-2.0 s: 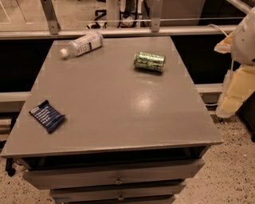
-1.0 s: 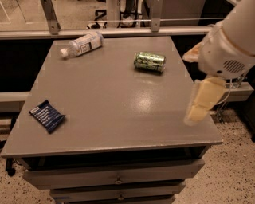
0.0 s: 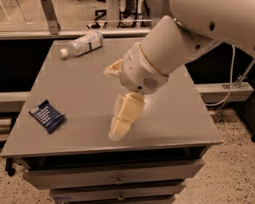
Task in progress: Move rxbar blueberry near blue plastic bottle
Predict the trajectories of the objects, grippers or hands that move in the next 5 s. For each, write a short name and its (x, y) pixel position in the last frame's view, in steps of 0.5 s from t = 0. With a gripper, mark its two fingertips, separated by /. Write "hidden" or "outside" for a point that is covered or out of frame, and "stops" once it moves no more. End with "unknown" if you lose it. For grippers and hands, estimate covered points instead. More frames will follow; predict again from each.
dark blue snack bar: (47, 116) (47, 116) (47, 116) (47, 116) (47, 116) (47, 116) (47, 113) (46, 106) stops
robot gripper: (113, 138)/(104, 73) (109, 138)/(101, 74) (98, 140)/(90, 79) (78, 138)/(72, 82) (63, 136)/(61, 86) (52, 135)/(53, 91) (41, 125)/(45, 98) (40, 110)/(41, 103) (45, 101)/(45, 97) (50, 100)/(49, 96) (50, 102)/(49, 98)

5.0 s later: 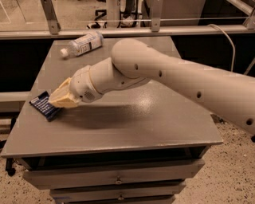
dark blue snack bar: (47, 106) (47, 106) (47, 106) (47, 106) (46, 106) (46, 108) (51, 101) (63, 90) (72, 83) (78, 76) (86, 61)
robot gripper: (50, 102)/(49, 98) (52, 122)/(57, 87) (49, 128)/(57, 85) (45, 128)/(53, 88) (41, 126)/(48, 94) (42, 118)/(47, 99) (49, 107)/(52, 92) (60, 97)/(63, 81) (71, 90)/(72, 74) (76, 83)/(77, 67) (85, 67)/(86, 52)

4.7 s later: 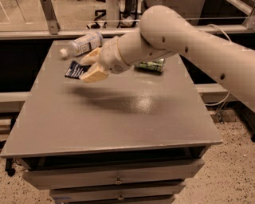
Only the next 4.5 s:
dark blue snack bar: (82, 71) (89, 55) (93, 49) (97, 48) (98, 49) (98, 50) (98, 54) (99, 57) stops
robot gripper: (80, 78)/(81, 63) (88, 62)/(88, 46) (93, 55)/(92, 40) (96, 53)/(95, 40) (96, 53)/(95, 40) (96, 55)/(94, 41) (97, 61)/(96, 38) (99, 67)/(101, 30) (108, 65)/(111, 23) (115, 63)/(121, 18)

